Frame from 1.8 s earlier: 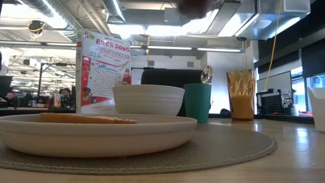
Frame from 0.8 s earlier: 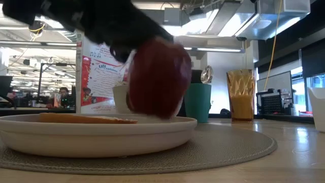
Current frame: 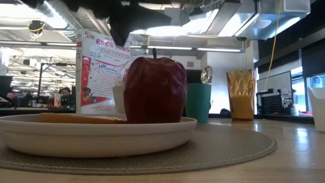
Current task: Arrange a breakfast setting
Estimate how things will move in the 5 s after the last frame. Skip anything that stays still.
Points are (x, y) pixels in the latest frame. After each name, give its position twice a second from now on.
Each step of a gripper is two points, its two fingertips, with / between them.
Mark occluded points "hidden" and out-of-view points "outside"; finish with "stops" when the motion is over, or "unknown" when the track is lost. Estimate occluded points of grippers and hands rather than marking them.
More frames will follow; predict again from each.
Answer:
amber glass of juice: (241, 95) (241, 95) (241, 95) (241, 95) (241, 95) (243, 87) (246, 77) (249, 68) (224, 24) (201, 9) (191, 8)
robot's left gripper: (170, 21)/(171, 3) (173, 15)/(178, 3) (171, 28)/(175, 19) (169, 33)/(172, 25) (169, 34)/(172, 25) (184, 22)/(189, 14) (181, 23)/(186, 16) (185, 20)/(189, 11) outside (203, 11)/outside (208, 10)/outside
robot's right gripper: outside (216, 23)/(226, 36) (205, 62)/(215, 68) (205, 69)/(214, 72) (227, 58)/(235, 59) (243, 55)/(252, 57) (248, 82)/(256, 83) (254, 73)/(254, 73) (231, 9)/(231, 9) (214, 3)/(214, 3) (201, 3)/(201, 3)

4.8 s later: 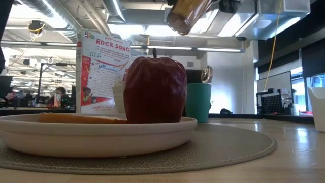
amber glass of juice: (190, 8) (187, 8) (163, 10) (118, 41) (98, 59) (99, 73) (102, 82) (102, 82) (99, 81) stops
green cup: (198, 103) (198, 103) (198, 102) (203, 102) (217, 106) (226, 109) stops
robot's left gripper: (208, 9)/outside (207, 10)/outside (175, 6)/outside (129, 36)/(133, 24) (110, 59)/(114, 53) (114, 72)/(115, 66) (120, 85)/(122, 82) (120, 87)/(120, 84) (120, 67)/(118, 63) (117, 68)/(114, 61) (119, 66)/(115, 63)
robot's right gripper: (202, 0)/(202, 0) (201, 5)/(201, 6) outside outside/(228, 3) (221, 18)/(226, 22) (219, 17)/(224, 21) (219, 16)/(223, 21) (219, 16)/(223, 21) (219, 15)/(223, 21) (218, 15)/(222, 20) (161, 12)/(166, 25)

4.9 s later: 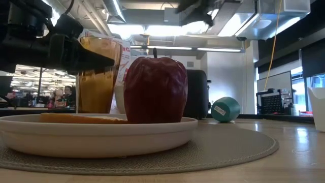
amber glass of juice: (99, 78) (101, 81) (101, 81) (99, 78) (96, 66) (82, 46) (97, 9) (107, 42) (99, 80) (96, 80) (93, 79)
robot's left gripper: (118, 67)/(114, 63) (121, 69)/(116, 69) (120, 71)/(117, 70) (122, 70)/(118, 66) (121, 54)/(118, 46) (104, 62)/(93, 56) (95, 84)/(81, 85) (82, 57)/(73, 55) (84, 27)/(82, 23) (84, 21)/(83, 15) (84, 17)/(81, 10)
robot's right gripper: (175, 12)/(180, 23) (127, 23)/(135, 37) (119, 45)/(130, 57) (119, 62)/(124, 67) (123, 63)/(124, 64) (111, 38)/(111, 38) outside (121, 35)/(121, 35) (113, 60)/(113, 60) (112, 58)/(112, 58) (105, 41)/(113, 49)

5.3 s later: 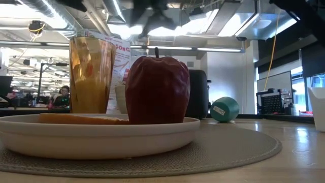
green cup: (225, 109) (225, 109) (225, 109) (225, 109) (225, 109) (225, 109) (231, 109) (243, 110) (251, 109) (257, 109) (254, 109)
spoon with wooden handle: hidden hidden hidden hidden hidden hidden hidden hidden hidden (214, 19) (186, 10)
robot's left gripper: (87, 11)/(84, 2) (94, 17)/(95, 8) (103, 13)/(108, 1) (119, 19)/(130, 8) (136, 28)/(147, 15) (135, 29)/(147, 16) (135, 29)/(146, 16) (135, 30)/(146, 17) (137, 28)/(146, 17) (147, 14)/outside (163, 12)/outside
robot's right gripper: (130, 27)/(139, 35) (179, 36)/(186, 40) (191, 29)/(197, 33) (210, 56)/(214, 61) (229, 96)/(236, 99) (227, 114)/(235, 117) (226, 119)/(227, 120) (233, 102)/(233, 102) (237, 53)/(237, 53) (212, 12)/(212, 12) outside

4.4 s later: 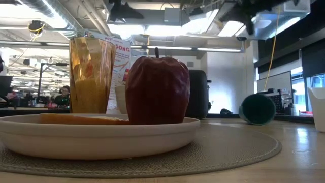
green cup: (257, 109) (255, 109) (252, 109) (255, 109) (262, 109) (269, 110) stops
spoon with wooden handle: (219, 21) (191, 12) (163, 3) (146, 4) (89, 14) (65, 37) (50, 77) (41, 104) (36, 113) hidden hidden
robot's left gripper: (144, 19)/(152, 3) (160, 14)/outside (165, 6)/outside outside (98, 1)/outside (75, 44)/(77, 42) (62, 86)/(64, 85) (57, 108)/(59, 106) (57, 116)/(60, 113) (51, 122)/(59, 116) (14, 123)/(28, 114)
robot's right gripper: (219, 20)/(219, 20) outside outside outside (172, 1)/(174, 7) (174, 9)/(177, 15) (175, 13)/(177, 19) (175, 15)/(178, 21) stops

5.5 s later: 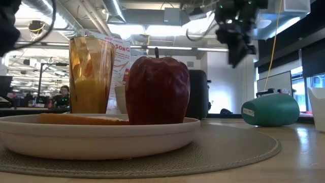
green cup: (271, 110) (271, 110) (271, 110) (258, 96) (246, 76) (240, 75) (235, 83) (230, 91) (229, 98) (232, 102) (233, 104)
robot's left gripper: outside outside outside outside (140, 8)/(142, 5) (139, 17)/(141, 15) (138, 25)/(139, 23) (136, 28)/(138, 27) (135, 31)/(137, 29) (130, 37)/(132, 36) (129, 39)/(131, 37)
robot's right gripper: (227, 64)/(231, 68) (263, 80)/(273, 92) (267, 90)/(277, 104) (257, 90)/(257, 91) (247, 57)/(247, 57) (237, 60)/(238, 60) (221, 66)/(221, 66) (230, 79)/(230, 79) (219, 86)/(219, 86) (226, 92)/(228, 92) (226, 85)/(231, 85)

